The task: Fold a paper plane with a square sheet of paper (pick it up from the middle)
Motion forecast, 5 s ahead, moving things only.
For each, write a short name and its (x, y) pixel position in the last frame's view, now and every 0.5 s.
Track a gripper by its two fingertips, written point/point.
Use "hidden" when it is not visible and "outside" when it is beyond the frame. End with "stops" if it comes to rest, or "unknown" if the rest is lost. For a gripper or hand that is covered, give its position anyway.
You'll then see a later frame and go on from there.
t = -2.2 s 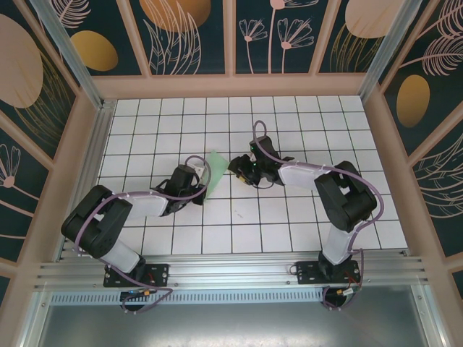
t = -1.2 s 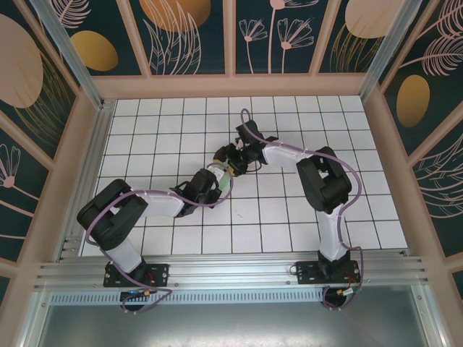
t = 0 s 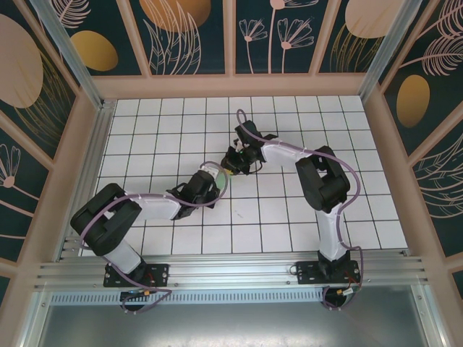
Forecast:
robot's left gripper: (209, 188)/(216, 191) (207, 188)/(216, 188) (210, 190)/(215, 189) (211, 192)/(215, 191) (212, 193)/(215, 192) (214, 190)/(217, 189) (215, 191)/(216, 191) (219, 191)/(219, 191) (217, 191)/(218, 191) stops
robot's right gripper: (222, 170)/(223, 171) (223, 169)/(224, 170) (224, 168)/(225, 169) (224, 170)/(225, 171) (227, 168)/(228, 169) (227, 168)/(228, 169) (227, 168)/(228, 169) (228, 165)/(232, 169) (225, 162)/(236, 170) (221, 164)/(232, 172) (220, 167)/(230, 174)

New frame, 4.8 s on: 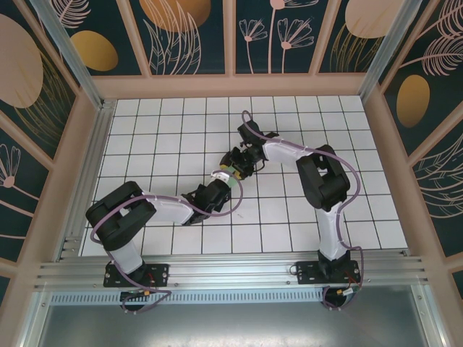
robot's left gripper: (215, 189)/(215, 189) (215, 189)/(216, 189) (214, 190)/(217, 191) (208, 186)/(220, 189) (214, 189)/(224, 187) (220, 190)/(227, 188) (220, 192)/(225, 191) (224, 193)/(226, 192) (224, 192)/(226, 193) (226, 191)/(227, 191) (224, 190)/(232, 193)
robot's right gripper: (222, 168)/(232, 176) (221, 170)/(228, 175) (225, 174)/(226, 174) (229, 176)/(230, 176) (231, 175)/(231, 175) (233, 174)/(233, 174) (233, 173)/(233, 173) (234, 172)/(234, 172) (234, 172)/(234, 172) (236, 173)/(237, 175) (240, 175)/(240, 175)

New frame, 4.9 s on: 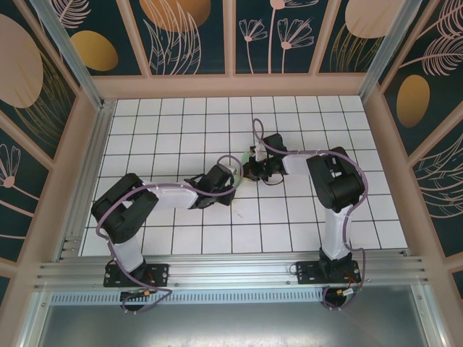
light green folded paper: (242, 173) (238, 175) (233, 177) stops
robot's left gripper: (225, 190)/(231, 192) (223, 182)/(232, 183) (219, 192)/(225, 191) (224, 192)/(226, 191) (224, 191)/(228, 190) (224, 191)/(227, 191) (224, 191)/(228, 190) (224, 191)/(228, 191) (224, 191)/(228, 191) (224, 191)/(229, 190) (219, 168)/(221, 168)
robot's right gripper: (239, 175)/(240, 176) (242, 175)/(242, 175) (232, 181)/(232, 181) (231, 184)/(231, 184) (230, 184)/(231, 184) (229, 182)/(231, 183) (231, 179)/(234, 180) (232, 175)/(237, 176) (235, 176)/(237, 177) stops

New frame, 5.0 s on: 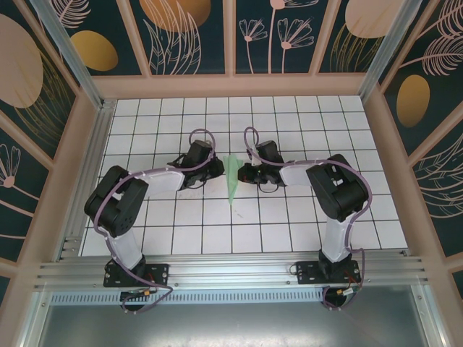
robot's left gripper: (219, 169)/(221, 168) (223, 167)/(224, 167) (224, 168)/(224, 168) (224, 169)/(224, 168) (224, 169)/(224, 168) (225, 170)/(227, 169) (228, 187)/(229, 186) (230, 188)/(231, 187) (231, 188)/(232, 187) (232, 189)/(233, 188) (234, 190)/(236, 189)

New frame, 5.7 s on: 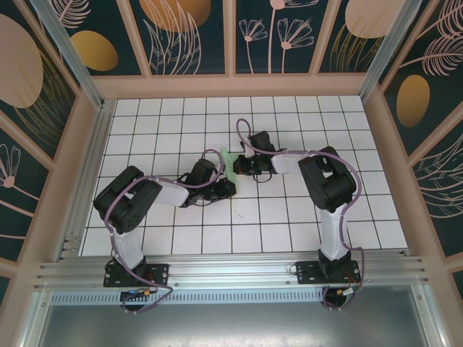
robot's left gripper: (235, 192)/(237, 191) (236, 193)/(238, 192) (237, 196)/(239, 196) (235, 187)/(237, 187) (231, 189)/(233, 189) (232, 190)/(233, 190) (231, 192)/(232, 191) (231, 191)/(232, 191) (232, 191)/(232, 191) (231, 185)/(233, 184) (232, 177)/(233, 177)

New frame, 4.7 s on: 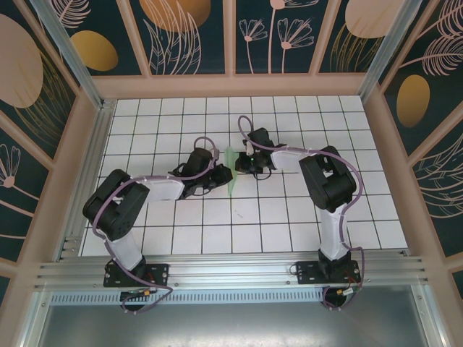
robot's left gripper: (230, 177)/(232, 176) (232, 178)/(232, 177) (232, 179)/(232, 179) (231, 179)/(232, 179) (231, 179)/(231, 179) (231, 179)/(231, 179) (225, 161)/(227, 160) (231, 153)/(232, 153) (228, 156)/(229, 156) (225, 153)/(227, 152) (218, 144)/(220, 144)
robot's right gripper: (237, 168)/(238, 168) (237, 168)/(238, 168) (237, 168)/(238, 168) (237, 167)/(239, 168) (240, 158)/(240, 158) (236, 169)/(236, 170) stops

